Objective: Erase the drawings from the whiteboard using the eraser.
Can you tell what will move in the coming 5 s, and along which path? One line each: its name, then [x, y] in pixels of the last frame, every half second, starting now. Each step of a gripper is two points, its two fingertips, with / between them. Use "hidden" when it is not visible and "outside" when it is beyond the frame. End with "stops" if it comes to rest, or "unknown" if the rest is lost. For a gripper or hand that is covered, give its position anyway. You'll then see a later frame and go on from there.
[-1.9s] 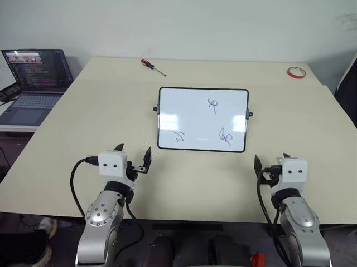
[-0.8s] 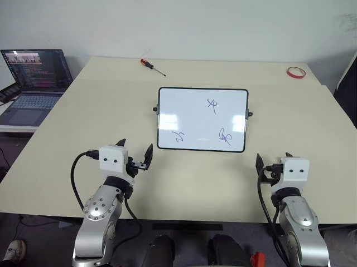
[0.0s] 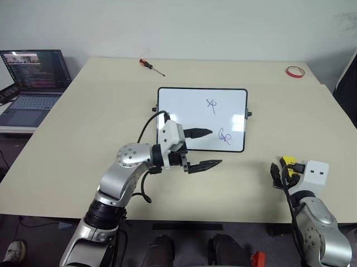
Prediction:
yellow and black eraser: [291, 167] [291, 165] [282, 164] [282, 164] [282, 164] [282, 164] [282, 163] [281, 162] [281, 158] [260, 132] [234, 113]
left gripper: [213, 132]/[223, 161] [222, 151]/[228, 181] [222, 151]/[228, 181] [221, 152]/[228, 182] [220, 152]/[227, 182] [220, 152]/[227, 181] [220, 152]/[227, 181] [220, 152]/[227, 181] [221, 136]/[231, 165] [192, 122]/[209, 143] [176, 117]/[195, 133]
right gripper: [272, 162]/[300, 163] [271, 161]/[297, 162] [272, 162]/[298, 162] [268, 159]/[294, 159] [264, 155]/[290, 155] [270, 156]/[292, 156] [270, 154]/[291, 155] [273, 154]/[288, 154] [273, 151]/[287, 151] [253, 125]/[266, 125] [227, 107]/[241, 107]

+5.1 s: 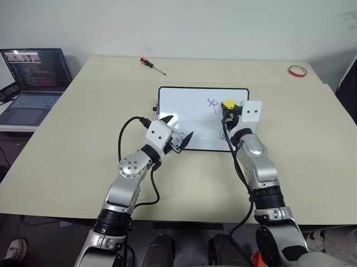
yellow and black eraser: [229, 110] [209, 98] [208, 101] [212, 103] [216, 106] [214, 105] [210, 108] [209, 110] [231, 116] [233, 122] [242, 128]
left gripper: [173, 116]/[194, 131] [179, 118]/[198, 135] [181, 121]/[201, 137] [183, 121]/[203, 137] [185, 120]/[205, 136] [186, 120]/[205, 136] [186, 121]/[206, 136] [186, 121]/[206, 137] [190, 123]/[210, 139] [191, 122]/[211, 138] [185, 145]/[202, 164]
right gripper: [222, 103]/[235, 104] [202, 94]/[215, 94] [201, 100]/[214, 97] [205, 102]/[218, 100] [210, 105]/[222, 102] [208, 105]/[220, 102] [203, 108]/[215, 104] [202, 111]/[214, 105] [224, 117]/[237, 111] [224, 121]/[238, 117] [231, 125]/[245, 121]

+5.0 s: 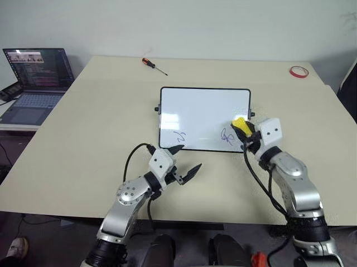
yellow and black eraser: [242, 128] [248, 144] [249, 152] [237, 143] [229, 135] [234, 144] [237, 142] [236, 137] [238, 143] [231, 139] [229, 138]
left gripper: [185, 145]/[202, 164] [181, 144]/[199, 161] [180, 142]/[199, 160] [181, 139]/[199, 157] [181, 138]/[200, 156] [180, 138]/[199, 155] [181, 138]/[200, 155] [183, 138]/[202, 155] [183, 138]/[202, 155] [183, 139]/[202, 156] [179, 140]/[199, 156]
right gripper: [231, 125]/[245, 121] [236, 140]/[250, 135] [238, 151]/[250, 144] [227, 141]/[239, 135] [220, 134]/[230, 127] [226, 144]/[235, 136] [229, 143]/[238, 135] [229, 138]/[238, 131] [231, 144]/[240, 136] [224, 141]/[233, 133] [222, 139]/[231, 131]

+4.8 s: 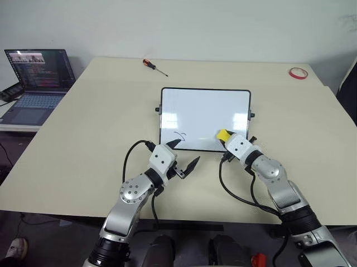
yellow and black eraser: [226, 137] [234, 139] [246, 150] [252, 156] [226, 133] [192, 126] [184, 125] [181, 130] [181, 136] [185, 138] [190, 140]
left gripper: [181, 140]/[200, 156] [177, 140]/[196, 156] [165, 141]/[185, 155] [148, 142]/[171, 154] [138, 144]/[162, 152] [142, 150]/[165, 159] [146, 146]/[168, 156] [146, 145]/[168, 154] [147, 147]/[169, 156] [148, 146]/[170, 155] [150, 145]/[172, 155]
right gripper: [220, 139]/[227, 131] [225, 138]/[236, 131] [235, 146]/[248, 142] [241, 153]/[255, 148] [215, 130]/[228, 125] [184, 127]/[195, 120] [177, 127]/[186, 118] [175, 133]/[183, 124] [175, 139]/[182, 130] [180, 141]/[187, 132] [184, 143]/[191, 133]

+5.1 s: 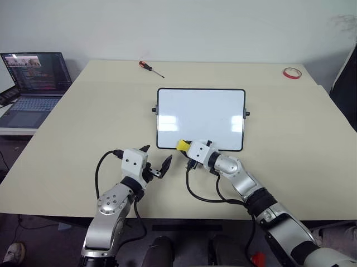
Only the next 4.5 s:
yellow and black eraser: [186, 147] [195, 139] [204, 131] [238, 131] [272, 155] [277, 162] stops
left gripper: [150, 145]/[172, 155] [154, 142]/[175, 153] [157, 139]/[178, 151] [183, 134]/[200, 152] [224, 144]/[231, 170] [230, 150]/[235, 178] [228, 149]/[233, 177] [209, 137]/[218, 162] [148, 124]/[171, 135] [120, 142]/[146, 148]
right gripper: [181, 151]/[187, 141] [189, 142]/[196, 132] [197, 133]/[205, 124] [229, 131]/[241, 124] [265, 152]/[278, 150] [270, 158]/[284, 157] [268, 156]/[287, 155] [268, 147]/[296, 146] [281, 145]/[312, 146] [280, 160]/[312, 160]

